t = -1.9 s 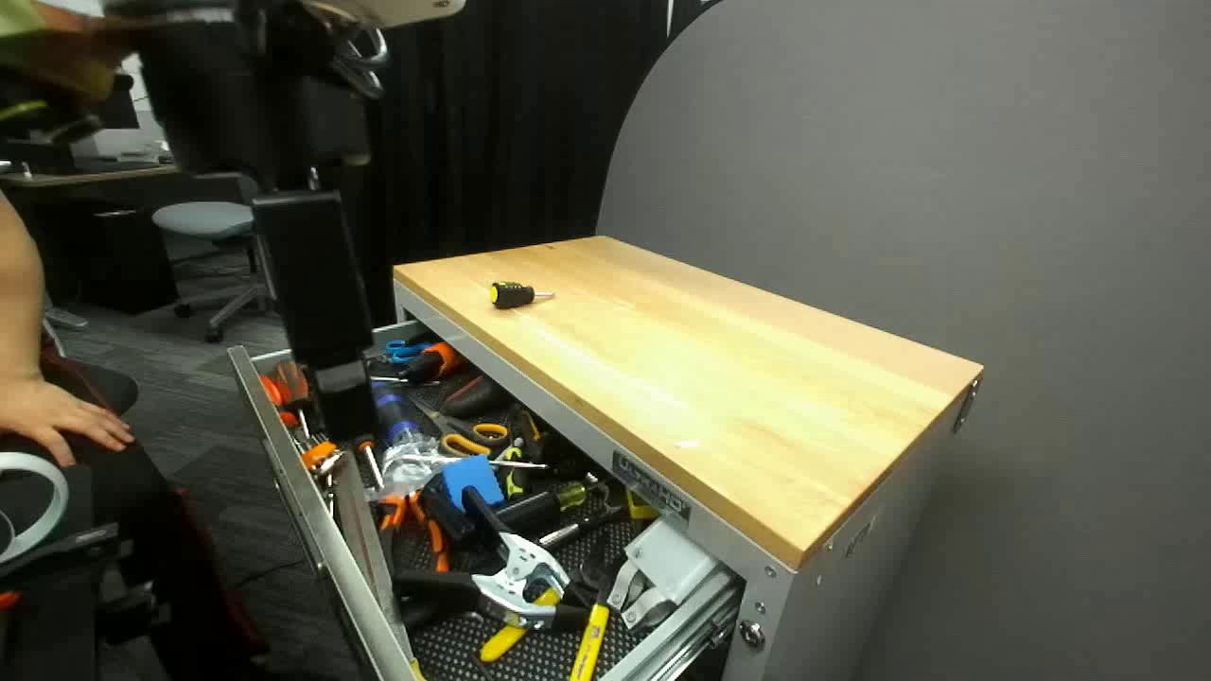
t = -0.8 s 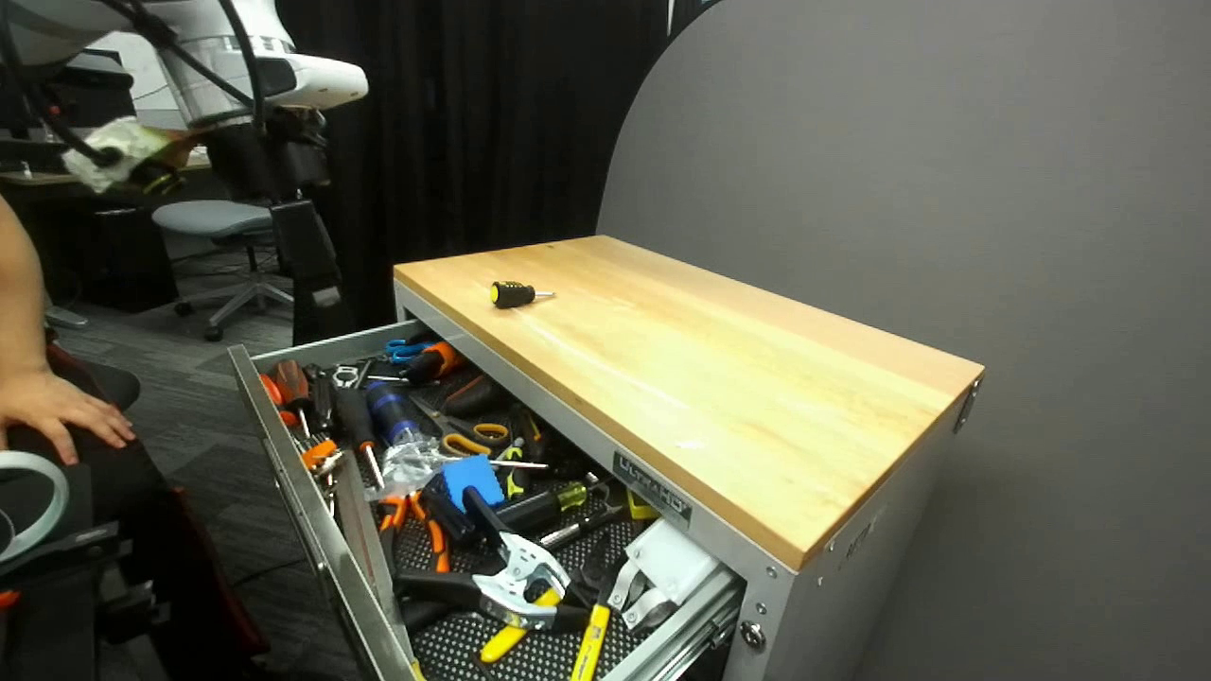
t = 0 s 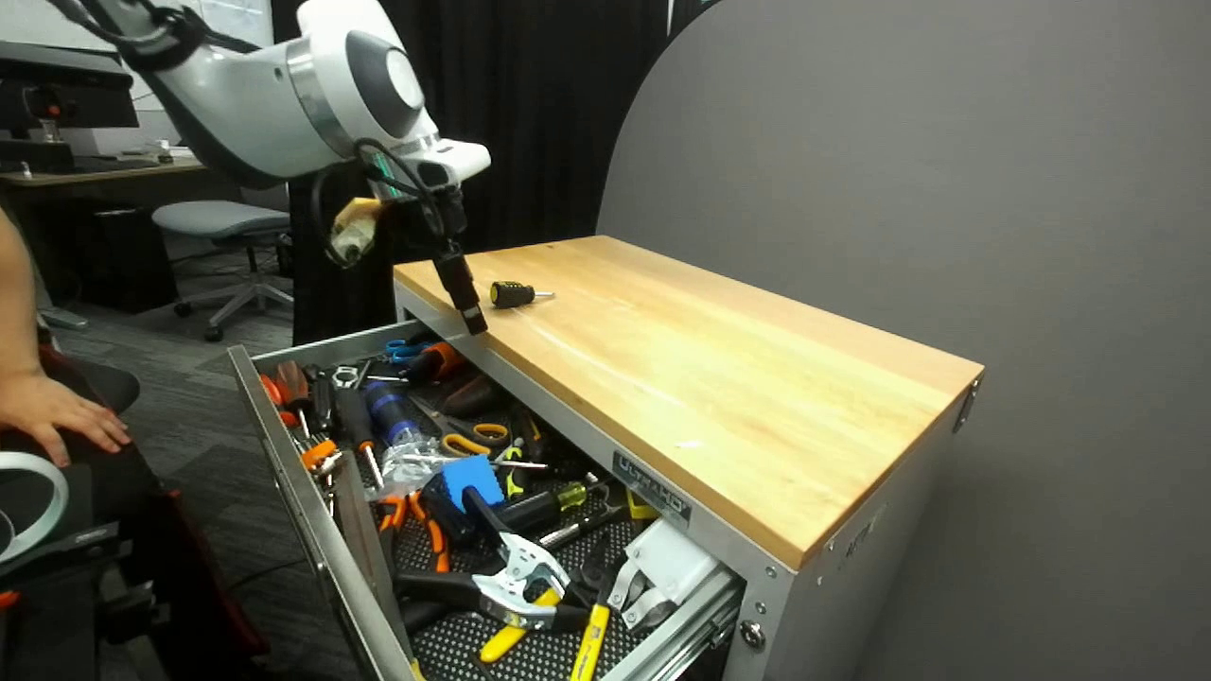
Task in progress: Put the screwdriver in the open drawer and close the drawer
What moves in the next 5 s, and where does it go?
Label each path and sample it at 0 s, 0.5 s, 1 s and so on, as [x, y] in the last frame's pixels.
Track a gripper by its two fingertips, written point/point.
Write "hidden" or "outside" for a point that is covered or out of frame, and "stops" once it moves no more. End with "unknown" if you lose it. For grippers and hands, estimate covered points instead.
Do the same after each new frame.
stubby black and yellow screwdriver: [517, 295] [517, 295] [518, 297] [501, 314] [421, 403] [352, 482] [335, 488] [337, 487] [365, 471] [383, 459] [377, 464]
metal tool drawer with black front: [482, 507] [482, 507] [482, 507] [482, 507] [482, 507] [482, 508] [477, 511] [478, 510] [503, 498] [518, 490] [514, 492]
gripper: [480, 330]/[470, 306] [519, 314]/[508, 288] [531, 314]/[523, 299] [517, 324]/[511, 315] [433, 421]/[425, 413] [375, 472]/[358, 446] [245, 563]/[222, 523] [247, 566]/[229, 523] [308, 492]/[302, 471] [374, 397]/[371, 398] [351, 419]/[355, 418]

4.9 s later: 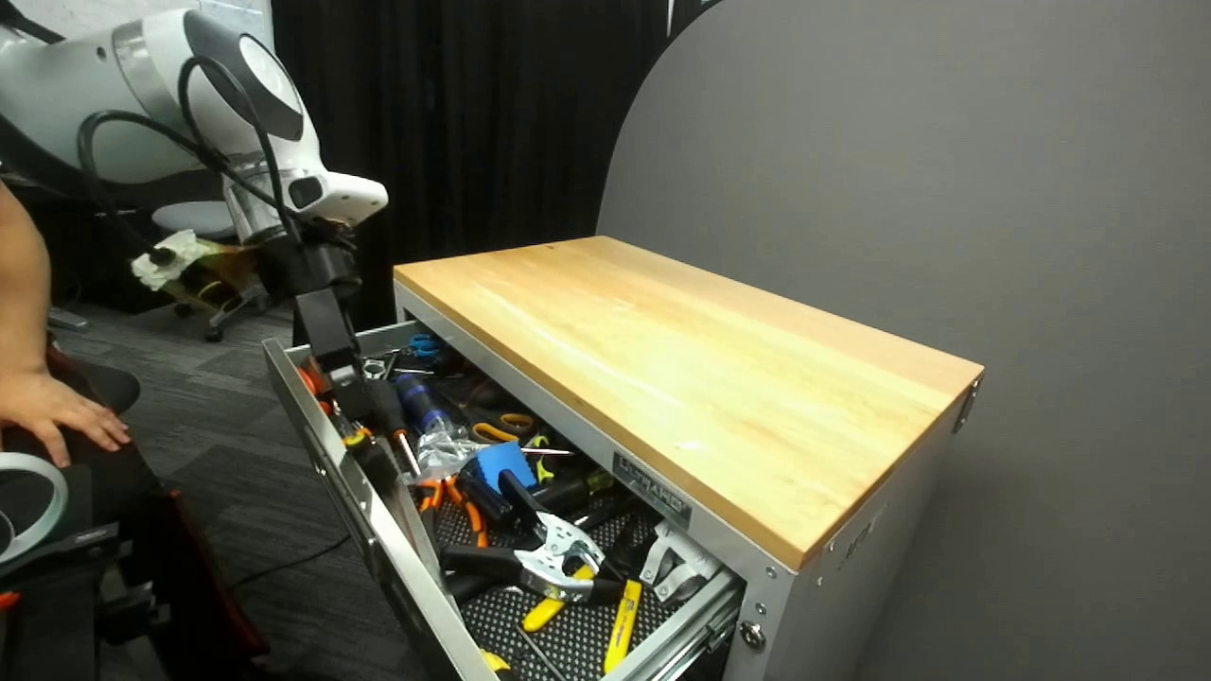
stubby black and yellow screwdriver: [378, 463] [370, 466] [362, 469] [353, 463] [343, 456] [337, 457] [308, 473] [260, 492] [237, 501] [246, 498] [286, 480]
metal tool drawer with black front: [515, 492] [509, 495] [504, 497] [501, 498] [498, 499] [495, 501] [472, 512] [434, 531] [415, 540] [424, 536] [455, 522]
gripper: [361, 409]/[366, 411] [309, 447]/[310, 439] [329, 433]/[329, 432] [362, 414]/[362, 412] [385, 372]/[385, 367] [380, 382]/[380, 372] [329, 476]/[311, 452] [258, 510]/[221, 480] [180, 518]/[129, 487] [145, 594]/[117, 563] [202, 575]/[200, 568]

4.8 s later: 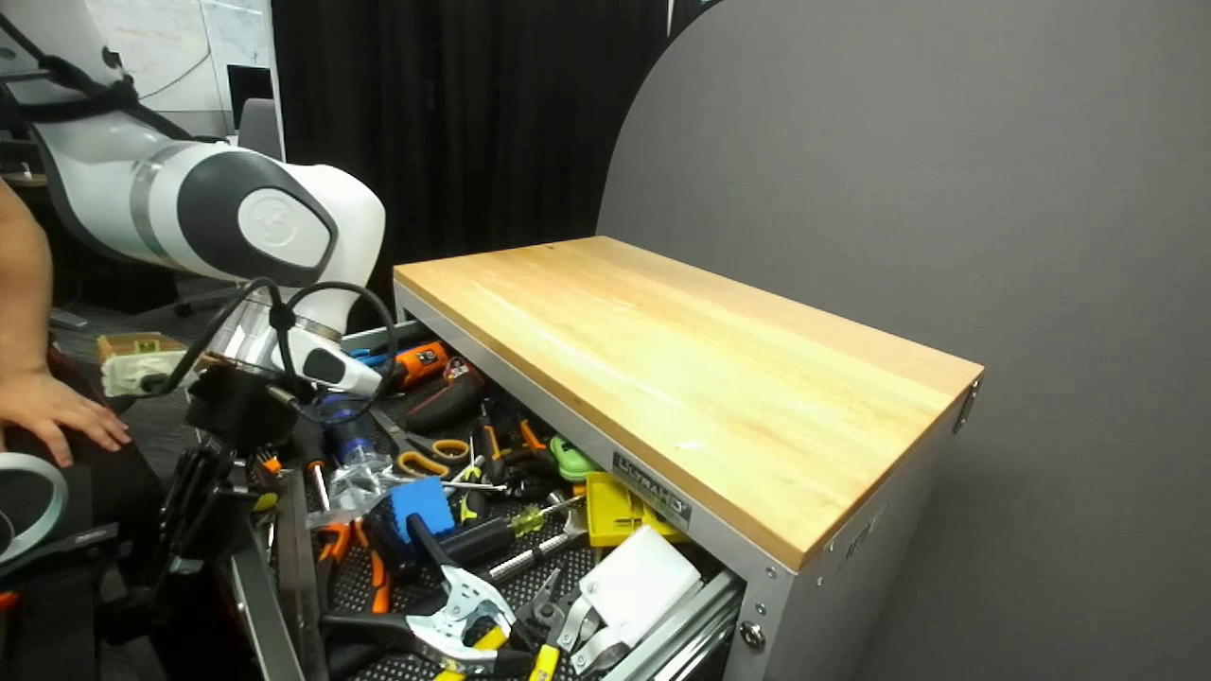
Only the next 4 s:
stubby black and yellow screwdriver: [261, 492] [324, 463] [386, 434] [428, 414] hidden hidden hidden hidden hidden
metal tool drawer with black front: [435, 530] [483, 511] [532, 493] [572, 477] [598, 465] [620, 455] stops
gripper: [168, 601]/[161, 583] [263, 530]/[263, 530] [340, 479]/[340, 479] [406, 441]/[406, 441] [447, 419]/[447, 419] [454, 408]/[454, 408] [457, 388]/[457, 388] [445, 412]/[449, 398] [394, 468]/[390, 436]

